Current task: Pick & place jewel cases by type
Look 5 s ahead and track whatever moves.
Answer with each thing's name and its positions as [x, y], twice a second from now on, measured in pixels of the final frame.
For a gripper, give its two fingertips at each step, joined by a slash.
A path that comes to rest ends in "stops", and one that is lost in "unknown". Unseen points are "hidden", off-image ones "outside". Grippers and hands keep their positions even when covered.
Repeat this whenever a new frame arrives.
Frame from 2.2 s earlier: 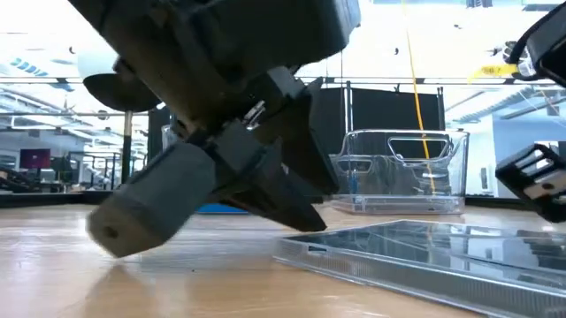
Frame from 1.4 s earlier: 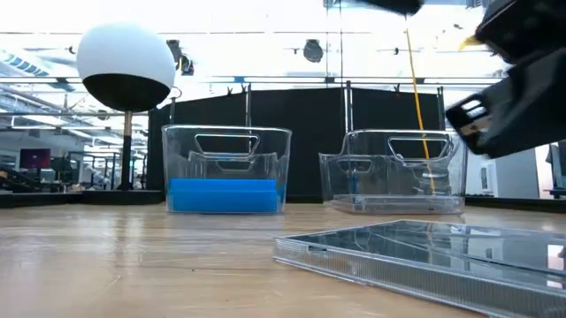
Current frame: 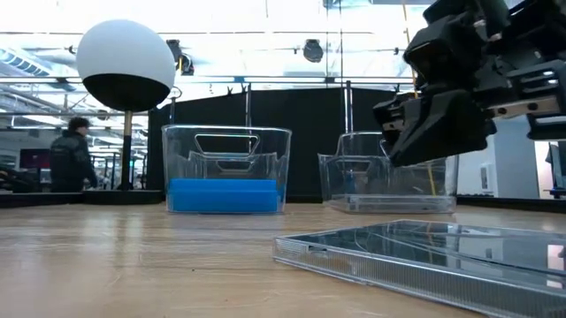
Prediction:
clear jewel case with black tray: [460, 257] [460, 257] [460, 257] [459, 257] [458, 257] [460, 261] [465, 271] [471, 280] stops
left gripper: outside outside [312, 170]/[317, 168] [303, 206]/[307, 203] [305, 234]/[309, 231] [327, 240]/[332, 236] [352, 250]/[357, 245] [379, 258]/[385, 253] [413, 32]/[420, 29] outside outside

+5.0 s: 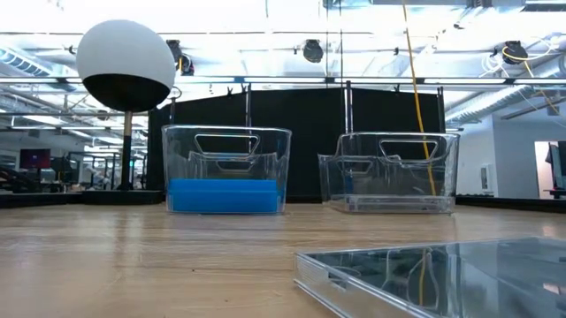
clear jewel case with black tray: [471, 280] [471, 280] [471, 280] [471, 280] [467, 280] [478, 212] [493, 89] [464, 34] [419, 2] [388, 2] [399, 10]

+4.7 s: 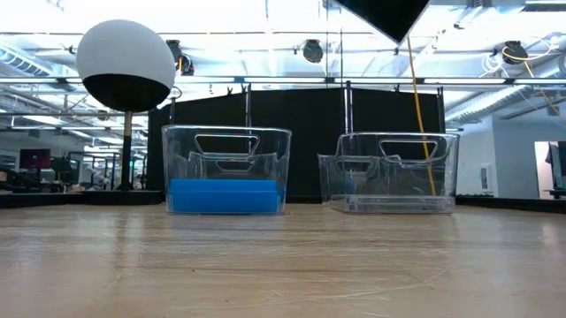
clear jewel case with black tray: [386, 3] [409, 14] [381, 84] [364, 104] [362, 90] [356, 83] [341, 76] [353, 67] [379, 65] [382, 78] [368, 102]
left gripper: outside outside [157, 26]/[143, 26] [171, 24]/[157, 29] [176, 37]/[162, 42] [173, 45]/[159, 49] [169, 54]/[157, 56] [176, 50]/[164, 52] [189, 27]/[178, 31] [194, 23]/[184, 27] [195, 31]/[183, 34]
right gripper: outside outside [337, 86]/[342, 87] [331, 82]/[336, 84] [327, 73]/[332, 74] [325, 67]/[331, 68] [336, 43]/[340, 46] [357, 35]/[359, 37] [383, 32]/[381, 30] [390, 47]/[385, 43] [383, 74]/[379, 70]

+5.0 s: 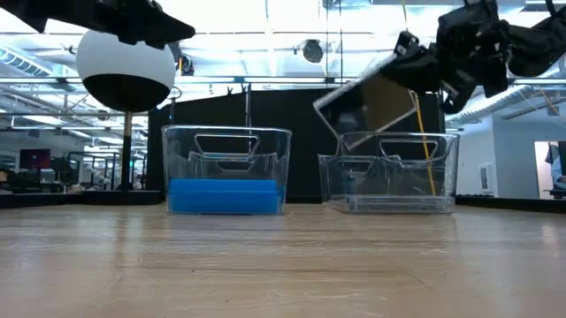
clear jewel case with black tray: [368, 102] [373, 46] [378, 14] [371, 10] [366, 14] [363, 17] [360, 20] [350, 21] [351, 20] [358, 20] [362, 24]
left gripper: [195, 31]/[183, 34] [252, 24]/[241, 31] [290, 17]/[284, 7] [326, 9]/[319, 2] [342, 8]/[335, 6] [340, 11]/[336, 9] [337, 16]/[334, 12] [328, 18]/[326, 13] [329, 16]/[328, 11] [331, 15]/[332, 9] [333, 19]/[335, 12]
right gripper: [383, 74]/[379, 70] [393, 15]/[390, 12] [411, 1]/[407, 0] [406, 0]/[402, 0] [401, 0]/[397, 0] [400, 1]/[395, 0] [403, 6]/[390, 0] [397, 13]/[396, 0] [392, 31]/[401, 0] [389, 58]/[401, 2] [378, 73]/[394, 12]

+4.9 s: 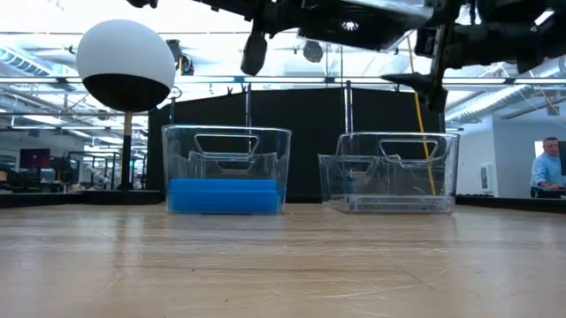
clear jewel case with black tray: [362, 21] [361, 36] [360, 42] [364, 64] [369, 86] [378, 123] [382, 140] [380, 157] [386, 163] [394, 164] [387, 164]
left gripper: [333, 15]/[334, 8] [334, 37]/[337, 28] [326, 47]/[329, 26] [269, 31]/[268, 19] [212, 16]/[207, 11] [176, 23]/[167, 23] [175, 30]/[166, 30] [174, 34]/[165, 34] stops
right gripper: [381, 77]/[398, 8] [365, 59]/[377, 28] [366, 42]/[368, 34] [373, 65]/[372, 57] [379, 88]/[377, 81] [392, 123]/[388, 117] [399, 134]/[396, 128] [394, 159]/[385, 147] [409, 165]/[386, 142] [423, 162]/[398, 138] [419, 154]/[395, 131]

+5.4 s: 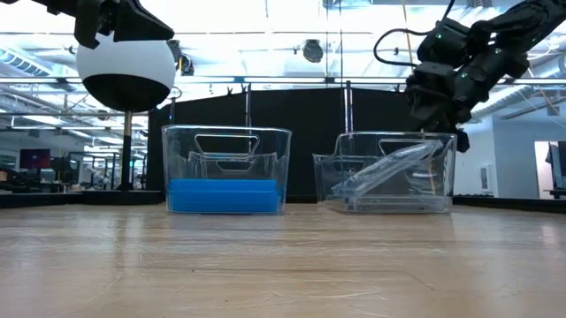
clear jewel case with black tray: [387, 169] [386, 193] stops
left gripper: [173, 35]/[164, 35] [173, 35]/[164, 35] outside [164, 35]/[157, 36] [148, 55]/[143, 56] [143, 72]/[139, 71] [132, 61]/[128, 61] [121, 40]/[116, 40] [125, 54]/[121, 54] [131, 68]/[126, 68] [132, 69]/[127, 69]
right gripper: [427, 150]/[403, 133] [424, 136]/[411, 130] [400, 97]/[394, 94] [417, 82]/[412, 80] [430, 87]/[426, 84] [426, 96]/[422, 94] [427, 87]/[423, 86] [438, 86]/[434, 84] [438, 84]/[433, 82] stops

